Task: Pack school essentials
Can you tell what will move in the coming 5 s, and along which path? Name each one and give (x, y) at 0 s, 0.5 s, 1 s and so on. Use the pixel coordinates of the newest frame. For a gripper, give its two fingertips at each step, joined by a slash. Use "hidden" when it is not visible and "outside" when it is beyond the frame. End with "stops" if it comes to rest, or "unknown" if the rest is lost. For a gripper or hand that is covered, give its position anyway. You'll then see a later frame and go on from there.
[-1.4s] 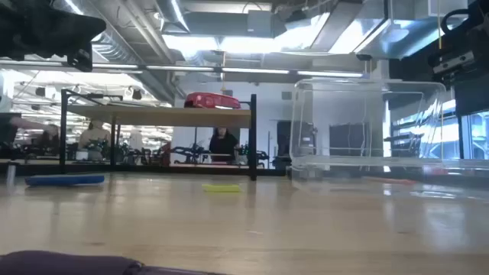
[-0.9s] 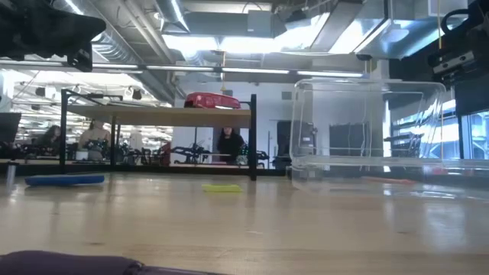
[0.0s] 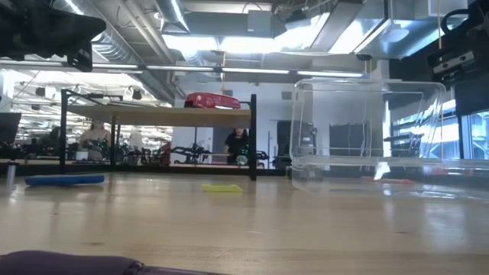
robot's left gripper: (104, 24)/(104, 24) (104, 24)/(104, 24) (103, 17)/(103, 17) outside outside (136, 3)/(136, 3) (149, 2)/(149, 2) (147, 32)/(147, 32) (124, 62)/(124, 62) (97, 50)/(97, 50) (88, 53)/(89, 41)

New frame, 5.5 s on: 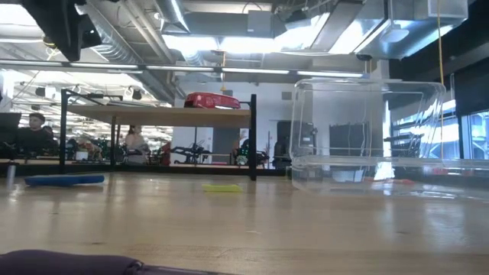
blue-handled scissors: (61, 180) (61, 180) (61, 180) (61, 180) (61, 180) (60, 180) (46, 180) (44, 180) (72, 158) (106, 131) (137, 96)
robot's left gripper: (75, 62)/(66, 51) (54, 105)/(44, 97) (52, 144)/(41, 139) (50, 167)/(38, 165) (52, 180)/(40, 181) (49, 192)/(37, 194) (45, 193)/(44, 193) (48, 189)/(47, 189) (94, 167)/(94, 167) (140, 126)/(140, 126) (166, 76)/(166, 76)

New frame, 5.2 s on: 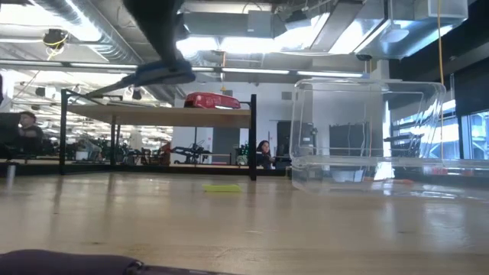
blue-handled scissors: (148, 79) (202, 47) (219, 44) (273, 60) (323, 73) (359, 71) (374, 75) (375, 82) (371, 89) (357, 96) (338, 101)
clear plastic box with hinged lid: (381, 144) (381, 144) (381, 144) (381, 144) (381, 144) (381, 144) (381, 144) (381, 144) (375, 144) (359, 144) (335, 144)
robot's left gripper: (176, 67)/(176, 67) (239, 25)/(239, 24) (250, 22)/(250, 22) (299, 45)/(299, 45) (378, 15)/(378, 15) outside (426, 10)/(426, 10) (430, 18)/(430, 18) (420, 34)/(420, 34) (410, 47)/(410, 47) (384, 57)/(384, 57)

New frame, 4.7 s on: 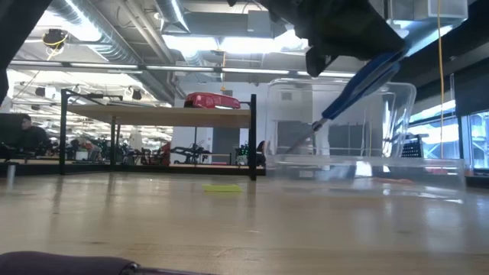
blue-handled scissors: (349, 99) (330, 103) (323, 102) (322, 98) (321, 94) (319, 106) (316, 127) (317, 144) (322, 153) (327, 162) (325, 182)
clear plastic box with hinged lid: (351, 144) (325, 144) (319, 144) (317, 143) (315, 142) (314, 143) (313, 145) (311, 146) (311, 148) (310, 149) (307, 145)
robot's left gripper: (398, 49)/(398, 49) (379, 61)/(379, 61) (370, 65)/(370, 65) (354, 88)/(354, 88) (366, 63)/(366, 63) (373, 80)/(373, 79) (368, 107)/(368, 107) (371, 128)/(372, 128) (368, 131)/(372, 129) (365, 131)/(372, 129) (359, 113)/(367, 109)

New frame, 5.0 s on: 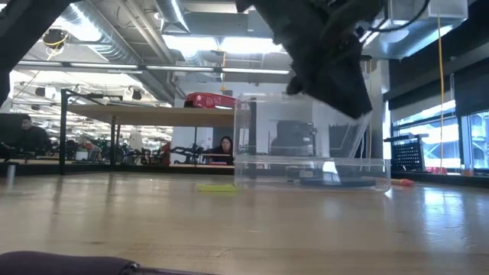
robot's left gripper: (359, 113)/(367, 109) (357, 64)/(364, 59) (302, 29)/(309, 22) outside outside outside outside (238, 22)/(242, 17) (244, 32)/(247, 29) stops
robot's right gripper: outside outside outside outside outside outside outside (300, 16)/(301, 18) (297, 24)/(298, 26) (300, 35)/(301, 36) (298, 79)/(299, 79)

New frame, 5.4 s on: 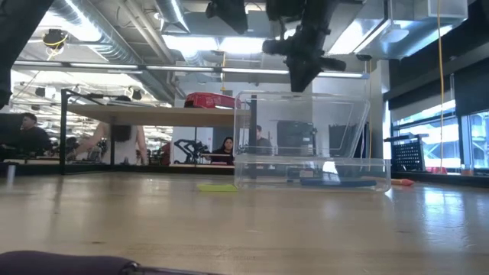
robot's right gripper: (294, 97)/(296, 98) (292, 103)/(314, 104) (291, 123)/(318, 126) (294, 136)/(320, 140) (289, 137)/(319, 142) (289, 154)/(321, 155) (289, 161)/(320, 162) (289, 161)/(321, 161) (288, 159)/(320, 160) (288, 160)/(320, 160) (287, 167)/(320, 167)

